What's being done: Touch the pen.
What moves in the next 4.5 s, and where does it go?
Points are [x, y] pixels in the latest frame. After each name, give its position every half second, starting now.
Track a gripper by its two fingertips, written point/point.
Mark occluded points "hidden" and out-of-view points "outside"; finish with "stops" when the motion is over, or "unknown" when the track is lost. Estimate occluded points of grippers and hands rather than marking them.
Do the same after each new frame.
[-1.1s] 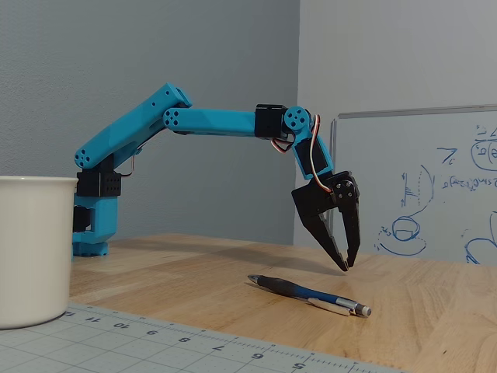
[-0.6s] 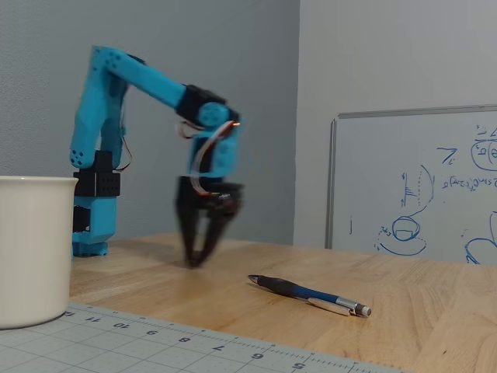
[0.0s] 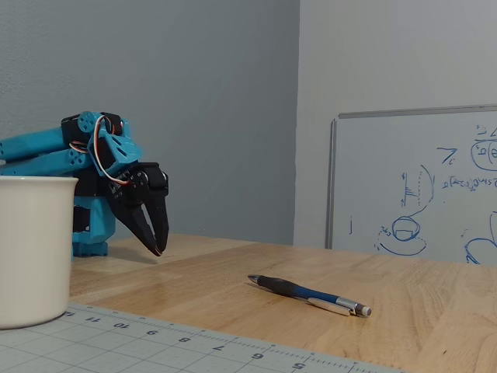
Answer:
gripper: [161, 255]/[162, 255] [164, 251]/[164, 251] [198, 190]/[198, 190] [257, 185]/[257, 185] [290, 225]/[290, 225] [286, 259]/[286, 259] [282, 278]/[282, 278] stops

